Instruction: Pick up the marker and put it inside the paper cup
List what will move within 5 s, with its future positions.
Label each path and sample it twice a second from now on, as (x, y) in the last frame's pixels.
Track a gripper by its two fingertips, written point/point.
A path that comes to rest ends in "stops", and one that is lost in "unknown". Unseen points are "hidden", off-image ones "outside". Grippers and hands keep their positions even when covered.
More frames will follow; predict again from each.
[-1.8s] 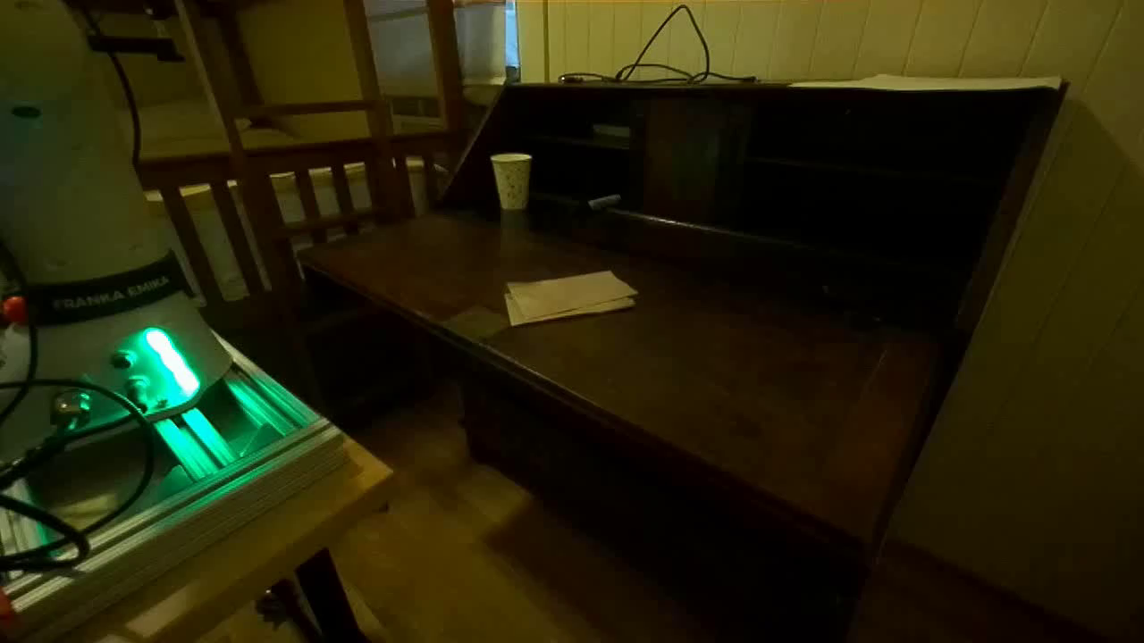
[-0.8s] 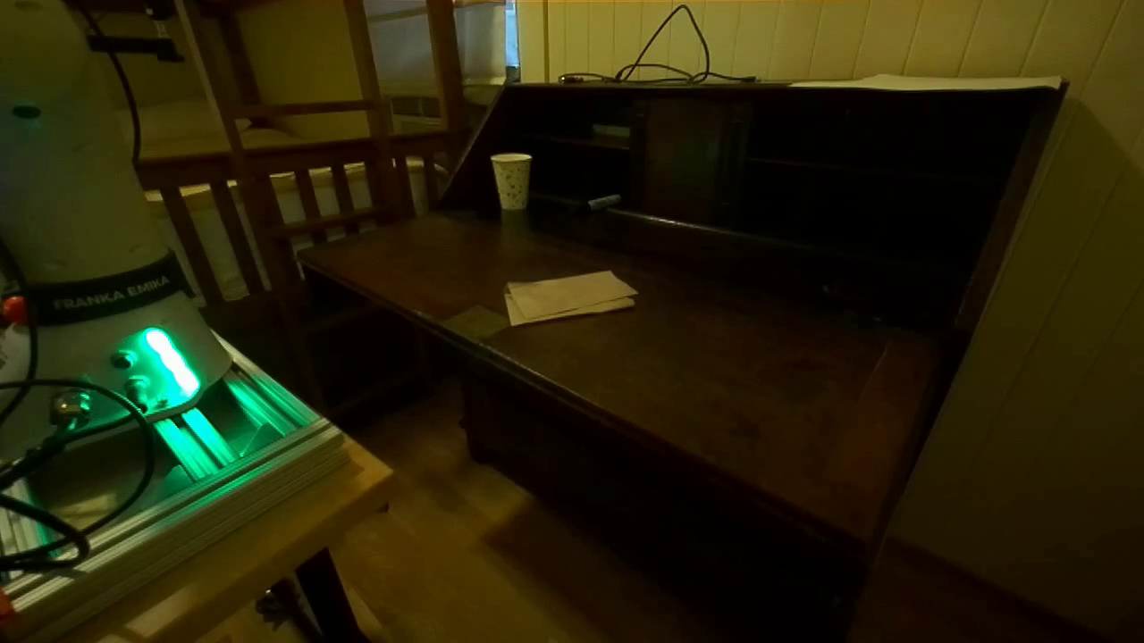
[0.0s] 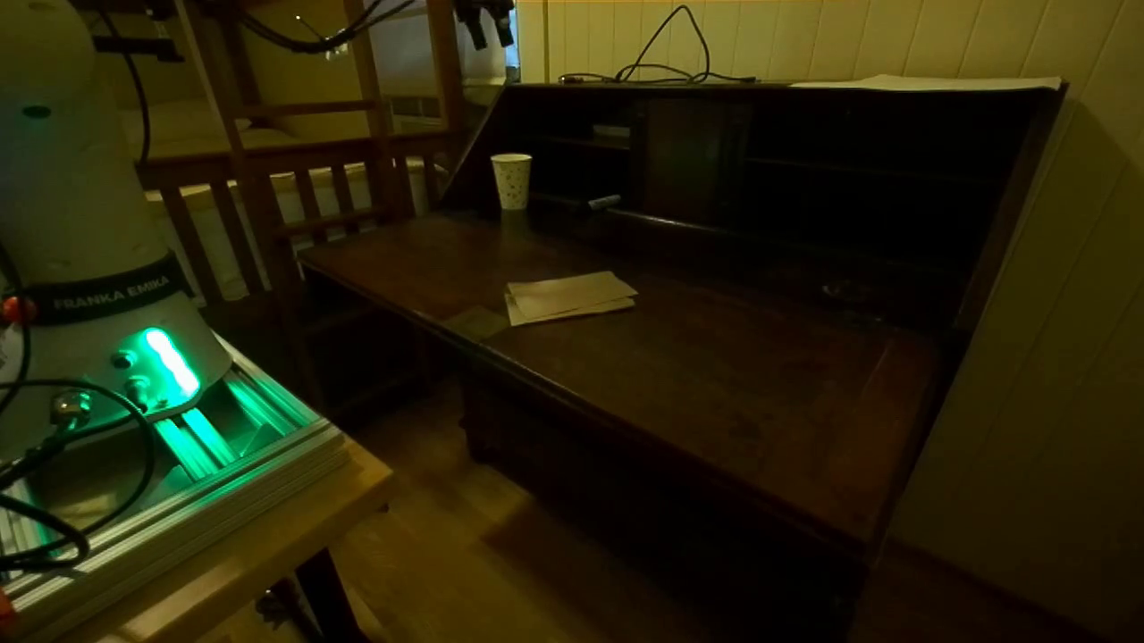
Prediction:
marker: (604, 202) (604, 202) (604, 202) (604, 202) (604, 202) (604, 202) (604, 202) (606, 189) (607, 174) (581, 132) (538, 94)
gripper: (510, 44)/(486, 48) (548, 116)/(524, 116) (555, 136)/(533, 136) (564, 157)/(546, 153) (575, 195)/(560, 190) (587, 198)/(572, 193) (585, 212)/(574, 209) (581, 214)/(578, 213) (586, 180)/(580, 182) (571, 128)/(561, 131) (539, 90)/(527, 93)

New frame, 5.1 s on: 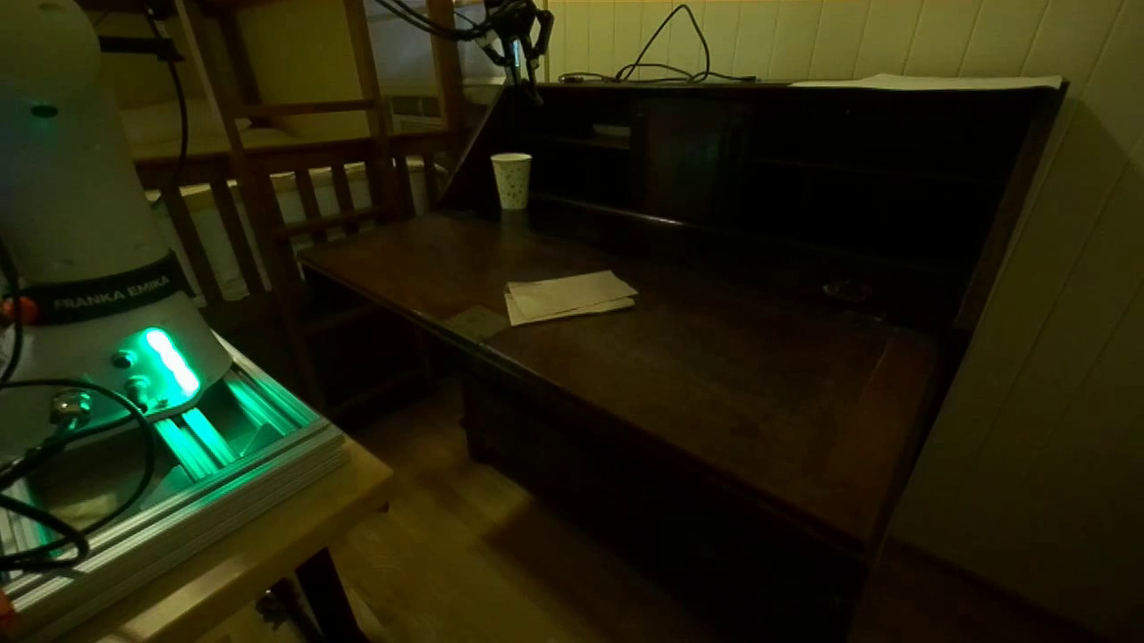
marker: (533, 89) (507, 91) (499, 94) (478, 104) (487, 105) (493, 112) (496, 127) (500, 145) (504, 164) (509, 175) (509, 175)
gripper: (535, 86)/(523, 90) (515, 78)/(503, 82) (509, 77)/(497, 81) (489, 86)/(479, 90) (493, 90)/(484, 95) (505, 79)/(499, 86) (506, 97)/(502, 104) (508, 120)/(504, 126) (508, 129)/(503, 137) (509, 111)/(494, 128) (517, 42)/(484, 61)

